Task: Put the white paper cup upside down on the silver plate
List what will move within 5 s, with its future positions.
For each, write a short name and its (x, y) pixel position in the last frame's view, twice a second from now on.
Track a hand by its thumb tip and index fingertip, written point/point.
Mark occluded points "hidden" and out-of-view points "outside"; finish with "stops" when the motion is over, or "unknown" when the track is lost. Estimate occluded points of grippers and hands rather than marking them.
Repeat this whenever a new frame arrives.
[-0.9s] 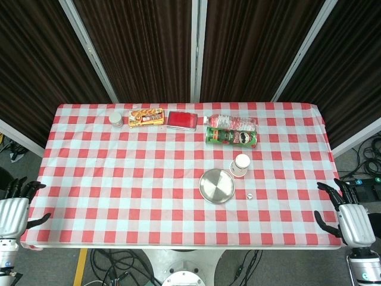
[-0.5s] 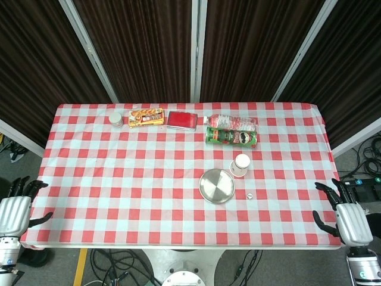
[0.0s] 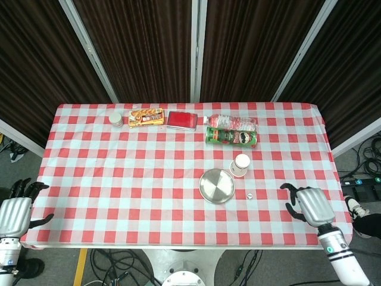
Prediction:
white paper cup: (240, 165) (240, 165) (240, 165) (240, 165) (240, 165) (240, 165) (240, 165) (231, 170) (225, 174) (211, 186) (202, 191)
round silver plate: (217, 186) (217, 186) (217, 186) (217, 186) (217, 186) (217, 186) (217, 186) (210, 193) (204, 199) stops
small white die: (249, 196) (249, 196) (249, 196) (224, 188) (215, 185) (214, 185) (214, 185) (207, 193) (202, 199) hidden hidden
left robot hand: (54, 214)/(49, 187) (54, 215)/(49, 187) (54, 216)/(50, 188) (53, 217)/(48, 189) (51, 217)/(46, 190) (52, 217)/(47, 189) (52, 218)/(48, 190) (52, 218)/(48, 190) (52, 218)/(48, 190) (52, 219)/(47, 192) (51, 221)/(46, 193)
right robot hand: (286, 203)/(280, 188) (258, 198)/(251, 188) (249, 198)/(246, 193) (228, 192)/(225, 186) (224, 191)/(215, 164) (248, 181)/(247, 158) (246, 176)/(248, 153) (234, 179)/(232, 159) (227, 182)/(222, 164) (213, 194)/(207, 177) (205, 198)/(198, 182)

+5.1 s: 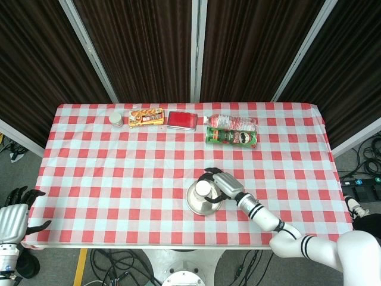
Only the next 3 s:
white paper cup: (202, 190) (205, 188) (206, 186) (207, 185) (209, 184) (222, 169) (232, 165)
right robot hand: (205, 197)/(198, 181) (207, 195)/(200, 178) (209, 192)/(201, 176) (210, 192)/(202, 176) (212, 192)/(204, 175) (226, 176)/(221, 157) (236, 172)/(235, 149)

